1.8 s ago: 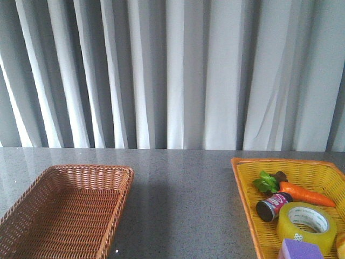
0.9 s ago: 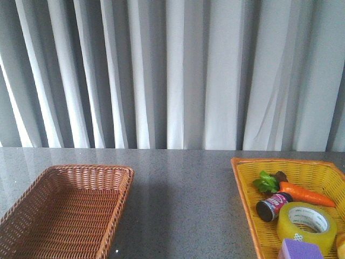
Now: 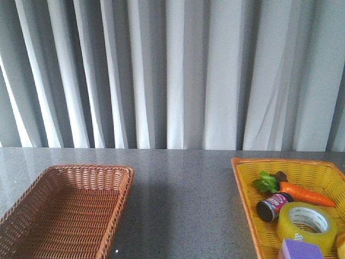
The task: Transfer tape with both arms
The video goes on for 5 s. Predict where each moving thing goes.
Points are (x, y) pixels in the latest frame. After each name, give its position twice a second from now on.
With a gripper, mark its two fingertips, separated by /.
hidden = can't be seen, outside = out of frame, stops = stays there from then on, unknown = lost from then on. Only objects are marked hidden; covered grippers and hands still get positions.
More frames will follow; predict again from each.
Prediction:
yellow tape roll: (307, 228) (307, 228) (307, 228) (307, 228) (307, 228) (307, 228) (307, 228) (307, 228) (306, 227) (305, 227) (304, 196)
robot's right gripper: outside outside outside outside (333, 163)/outside (323, 185)/outside (316, 194)/outside (315, 218)/(344, 221) (312, 222)/(337, 224) (320, 229)/(330, 229) (326, 208)/(336, 209)

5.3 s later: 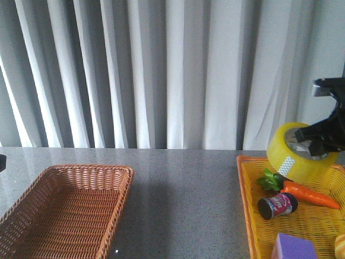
yellow tape roll: (302, 153) (194, 185) (186, 226) (183, 229) stops
robot's left gripper: outside outside outside outside outside outside (36, 147)/(66, 152) (136, 140)/(160, 144) (157, 198)/(177, 202) (157, 213)/(177, 218) (158, 223)/(178, 228)
robot's right gripper: (314, 151)/(323, 151) (200, 177)/(208, 173) (198, 223)/(205, 219) (190, 216)/(203, 210) (198, 173)/(221, 164) (300, 83)/(315, 82) outside stops

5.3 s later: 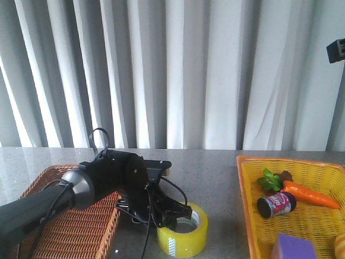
yellow tape roll: (182, 229) (182, 213) (163, 175) (107, 137) (68, 167) (76, 206) (76, 209) (75, 213) stops
robot's left gripper: (160, 225)/(176, 227) (163, 223)/(171, 224) (156, 162)/(164, 163) (71, 130)/(81, 131) (47, 158)/(56, 157) (58, 203)/(66, 203) (58, 205)/(66, 204) (51, 206)/(71, 206) (38, 159)/(61, 158) outside outside

